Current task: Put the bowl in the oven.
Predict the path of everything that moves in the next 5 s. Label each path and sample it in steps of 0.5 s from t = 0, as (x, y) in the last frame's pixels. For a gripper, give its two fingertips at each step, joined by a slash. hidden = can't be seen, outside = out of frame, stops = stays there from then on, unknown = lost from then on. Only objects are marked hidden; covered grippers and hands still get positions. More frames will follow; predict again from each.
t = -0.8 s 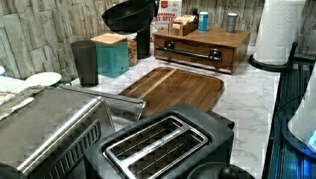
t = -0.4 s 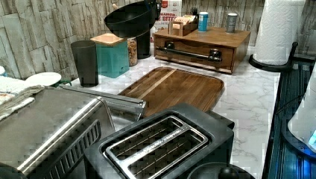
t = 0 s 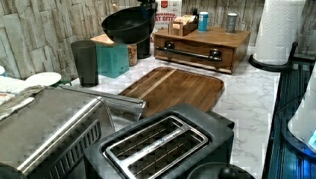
black bowl: (128, 25) (120, 39) (113, 57) (99, 79) (75, 96) hidden hidden hidden hidden hidden hidden
black robot gripper: (147, 19)/(151, 19) (136, 32)/(139, 32) (126, 48)/(129, 47) (112, 68)/(115, 66) (89, 84)/(92, 83) (68, 99)/(70, 97) (61, 107)/(65, 106) (59, 112)/(63, 111) (55, 115)/(74, 118) (53, 112)/(82, 120) (64, 93)/(93, 102)

